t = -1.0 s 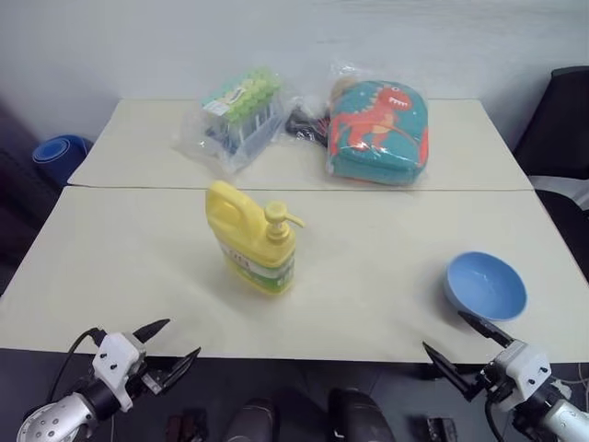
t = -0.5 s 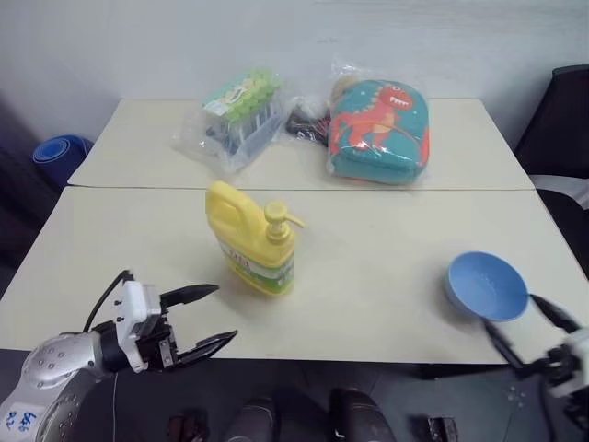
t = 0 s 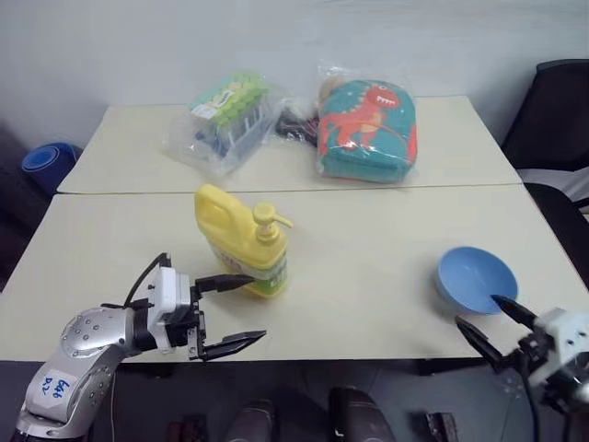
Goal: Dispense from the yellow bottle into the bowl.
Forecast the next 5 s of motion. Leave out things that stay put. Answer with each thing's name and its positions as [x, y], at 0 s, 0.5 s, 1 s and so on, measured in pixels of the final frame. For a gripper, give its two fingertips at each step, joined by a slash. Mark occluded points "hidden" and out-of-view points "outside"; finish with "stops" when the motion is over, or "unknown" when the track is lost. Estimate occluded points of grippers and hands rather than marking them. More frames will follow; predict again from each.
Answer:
blue bowl: [476, 281] [486, 280] [485, 274] [485, 275] [441, 257] [397, 239] [357, 228] [331, 226] [327, 227] [326, 241] [324, 244]
left gripper: [255, 279]/[267, 332] [253, 280]/[266, 331] [245, 272]/[260, 323] [248, 274]/[263, 326] [230, 238]/[244, 284] [212, 201]/[226, 242] [255, 181]/[260, 194] [291, 189]/[292, 194] [298, 192]/[299, 197] [299, 191]/[300, 195] [298, 199]/[299, 203]
right gripper: [455, 317]/[491, 296] [426, 297]/[461, 285] [423, 292]/[457, 275] [427, 283]/[459, 264] [402, 278]/[424, 262] [377, 274]/[388, 260] [349, 270]/[354, 256] [326, 268]/[330, 254] [320, 270]/[324, 256] [319, 284]/[322, 270] [316, 286]/[321, 272]

